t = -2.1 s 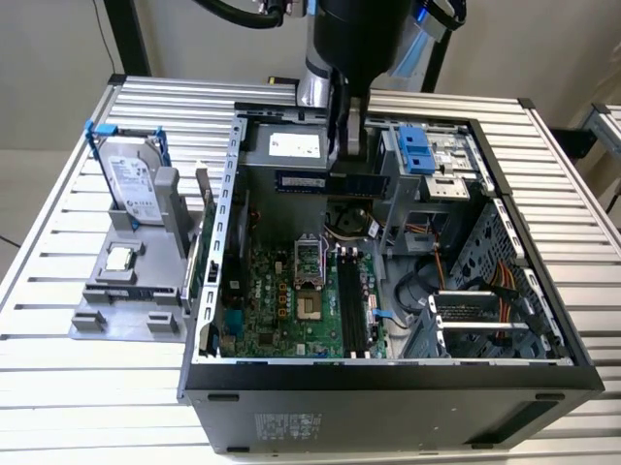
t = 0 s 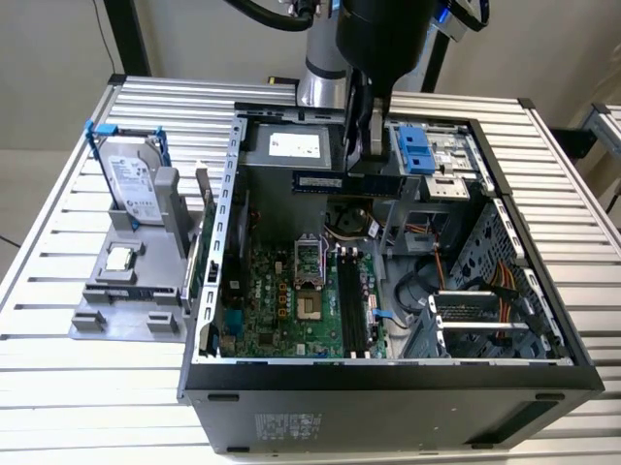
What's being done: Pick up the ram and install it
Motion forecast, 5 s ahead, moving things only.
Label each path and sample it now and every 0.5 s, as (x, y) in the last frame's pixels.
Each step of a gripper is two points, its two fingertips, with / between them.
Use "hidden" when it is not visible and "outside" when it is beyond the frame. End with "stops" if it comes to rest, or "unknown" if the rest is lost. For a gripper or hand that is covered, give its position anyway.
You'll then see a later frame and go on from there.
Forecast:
blue RAM stick: (349, 184) (352, 184) (355, 184) (358, 184) (363, 184) (367, 184) (372, 184) (376, 184) (380, 184) (384, 185) (389, 185)
black robot gripper: (353, 186)/(353, 180) (356, 186)/(356, 180) (359, 186)/(359, 180) (362, 186)/(362, 180) (367, 186)/(367, 180) (371, 186)/(371, 181) (376, 187)/(375, 181) (380, 187)/(379, 181) (384, 187)/(383, 181) (388, 187)/(387, 181) (393, 187)/(392, 181)

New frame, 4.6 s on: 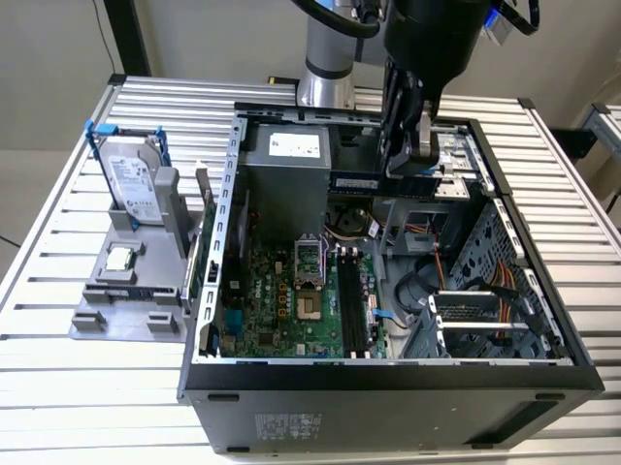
blue RAM stick: (385, 185) (390, 185) (394, 185) (398, 185) stops
black robot gripper: (389, 187)/(388, 181) (394, 187)/(393, 181) (398, 187)/(397, 182) (402, 188)/(401, 182) stops

